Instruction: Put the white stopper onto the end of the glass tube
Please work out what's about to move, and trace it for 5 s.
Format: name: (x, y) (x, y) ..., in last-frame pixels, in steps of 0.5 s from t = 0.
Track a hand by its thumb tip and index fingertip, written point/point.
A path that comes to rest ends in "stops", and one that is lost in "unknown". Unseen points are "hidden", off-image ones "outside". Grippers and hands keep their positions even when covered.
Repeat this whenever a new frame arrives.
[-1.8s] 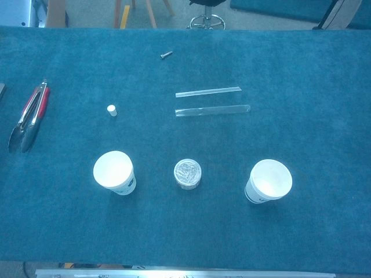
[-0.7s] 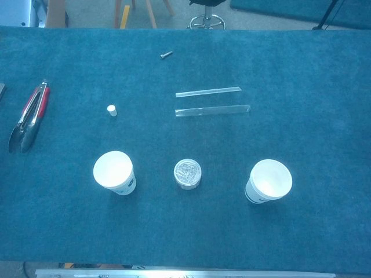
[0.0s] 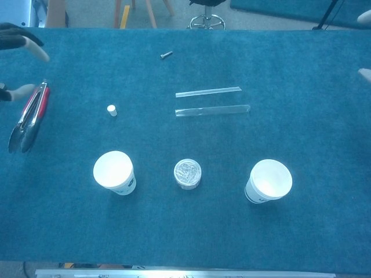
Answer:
white stopper: (112, 111) (112, 111) (112, 111) (112, 111) (112, 111) (112, 111) (112, 111) (112, 111) (111, 107) (93, 89) (80, 81)
left robot hand: (34, 87)/(48, 60) (76, 93)/(89, 75) (95, 102)/(104, 89) (108, 110)/(115, 97) (112, 114)/(118, 103) (113, 114)/(118, 105) (113, 114)/(117, 106) (113, 114)/(117, 107) (111, 111)/(115, 104) (92, 93)/(96, 85) (79, 85)/(84, 76)
right robot hand: (359, 71)/(358, 20) (363, 71)/(363, 21) (368, 71)/(370, 22) outside outside outside outside outside outside (330, 73)/(320, 42) (274, 90)/(268, 69)

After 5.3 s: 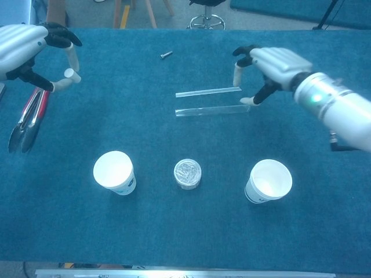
white stopper: (72, 76) (70, 77) (72, 80) (72, 82) (71, 82) (69, 75) (68, 60) (65, 44) (68, 38) (86, 38) (98, 39)
glass test tube: (213, 111) (213, 111) (213, 111) (212, 111) (212, 110) (206, 102) (189, 88) (170, 79) (155, 77) (146, 76) (141, 75)
left robot hand: (71, 81)/(76, 71) (69, 82)/(74, 72) (71, 85)/(76, 75) (71, 87)/(77, 77) (69, 86)/(75, 77) (68, 80)/(73, 70) (67, 65)/(72, 54) (63, 49)/(68, 38) (65, 43)/(71, 31) (84, 43)/(89, 32) (96, 44)/(101, 33)
right robot hand: (241, 100)/(237, 86) (219, 109)/(215, 96) (215, 113)/(211, 102) (215, 115)/(211, 105) (212, 115)/(209, 107) (206, 107)/(204, 99) (191, 94)/(189, 86) (173, 87)/(172, 78) (158, 86)/(157, 78) (149, 86)/(148, 77) (144, 86)/(143, 77)

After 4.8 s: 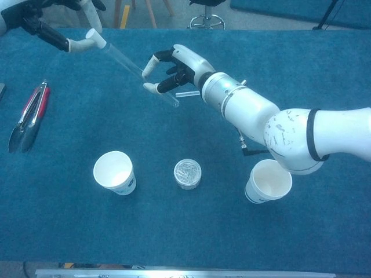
white stopper: (96, 39) (101, 41) (101, 42) (102, 44) (104, 45) (102, 70) (128, 98) (149, 124) (155, 132) stops
glass test tube: (141, 75) (141, 76) (140, 75) (139, 75) (140, 74) (147, 81) (171, 92) (186, 109) (190, 117) stops
left robot hand: (94, 43)/(100, 32) (99, 45)/(104, 34) (99, 46)/(104, 35) (100, 48)/(105, 37) (104, 50)/(108, 40) (92, 49)/(91, 10) (61, 45)/(58, 1) (37, 44)/(33, 0) (30, 47)/(25, 0) outside outside
right robot hand: (144, 85)/(144, 77) (143, 86)/(143, 78) (142, 86)/(142, 77) (141, 85)/(141, 76) (141, 84)/(140, 76) (148, 88)/(147, 79) (171, 98)/(170, 89) (187, 114)/(184, 106) (199, 113)/(190, 96) (255, 87)/(244, 61) (338, 71)/(331, 34)

